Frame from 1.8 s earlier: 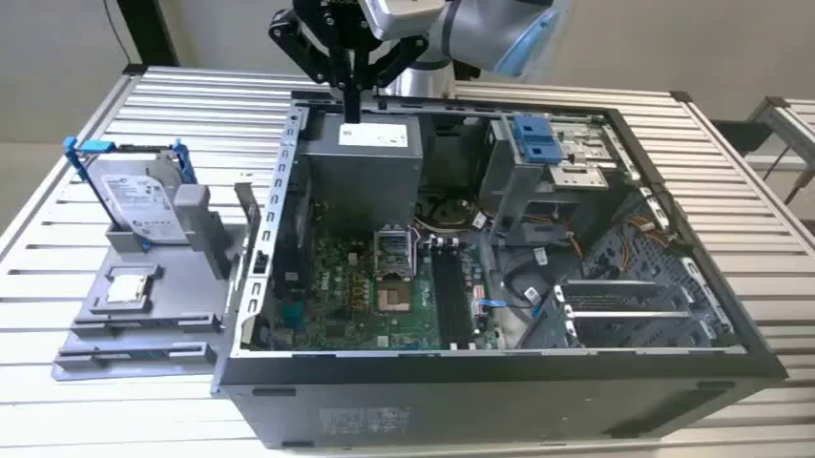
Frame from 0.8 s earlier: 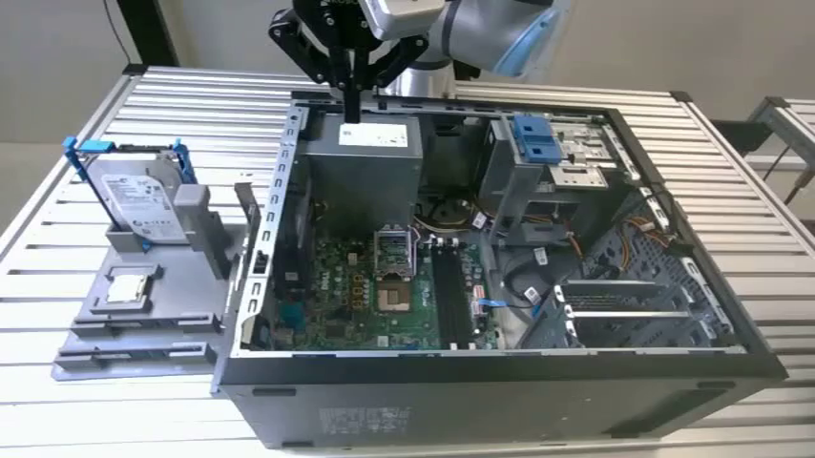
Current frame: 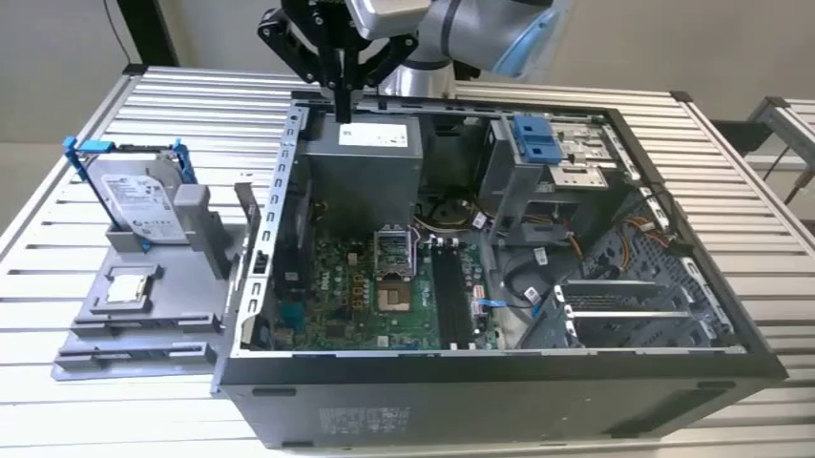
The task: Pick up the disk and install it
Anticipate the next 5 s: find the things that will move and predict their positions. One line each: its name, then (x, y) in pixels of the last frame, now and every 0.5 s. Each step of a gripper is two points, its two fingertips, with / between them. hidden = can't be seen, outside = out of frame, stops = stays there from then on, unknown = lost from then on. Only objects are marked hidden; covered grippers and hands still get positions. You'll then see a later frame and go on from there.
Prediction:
gripper: (349, 121)/(349, 121) (337, 121)/(337, 121) (325, 120)/(325, 120) (314, 117)/(314, 117) (301, 113)/(301, 113) (287, 109)/(287, 109) (273, 106)/(273, 106) (256, 105)/(256, 105) (235, 104)/(235, 104) (219, 104)/(219, 104) (208, 103)/(208, 103)

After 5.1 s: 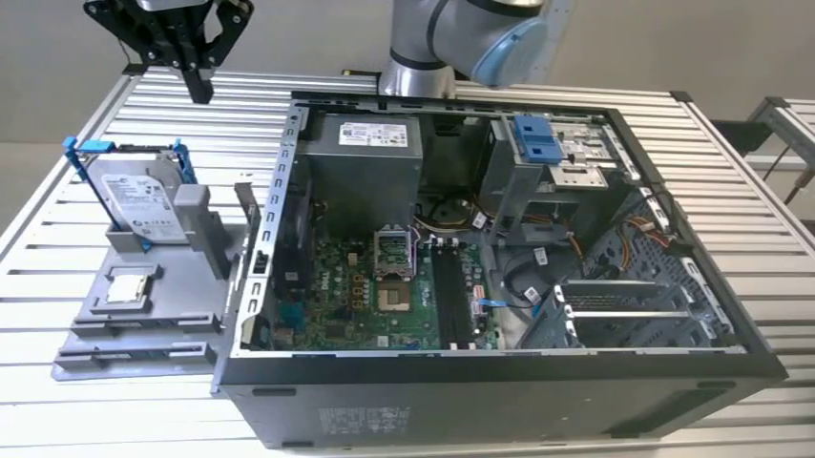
gripper: (206, 103)/(206, 103) (194, 105)/(194, 105) (183, 107)/(183, 107) (169, 109)/(169, 109) (155, 111)/(155, 111) (138, 112)/(138, 112) (121, 113)/(121, 113) (99, 114)/(99, 114) (89, 115)/(89, 115) (82, 117)/(82, 117) (79, 117)/(79, 117)

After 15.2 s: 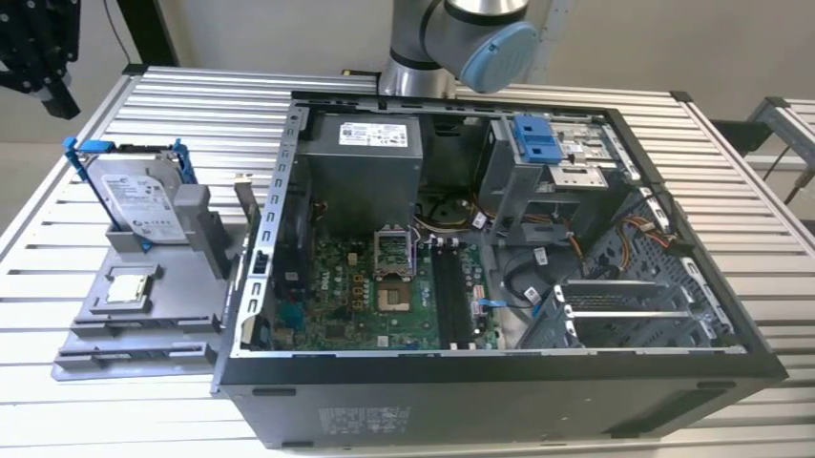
gripper: (70, 120)/(70, 120) (69, 121)/(69, 121) (69, 121)/(69, 121) (68, 121)/(68, 121) (70, 122)/(70, 122) (74, 123)/(74, 123) (74, 123)/(74, 123) (74, 123)/(74, 123) (81, 85)/(52, 141) stops

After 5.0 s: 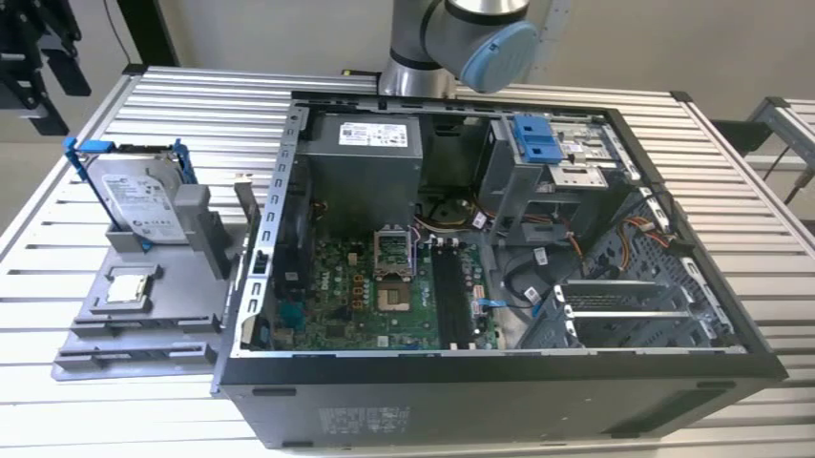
gripper: (81, 85)/(52, 141) (81, 86)/(52, 141) (84, 92)/(57, 148) (89, 100)/(62, 155) (94, 107)/(69, 162) (100, 111)/(76, 166) (106, 115)/(83, 168) (110, 119)/(88, 170) (112, 124)/(90, 176) (114, 130)/(93, 181) (117, 138)/(96, 189)

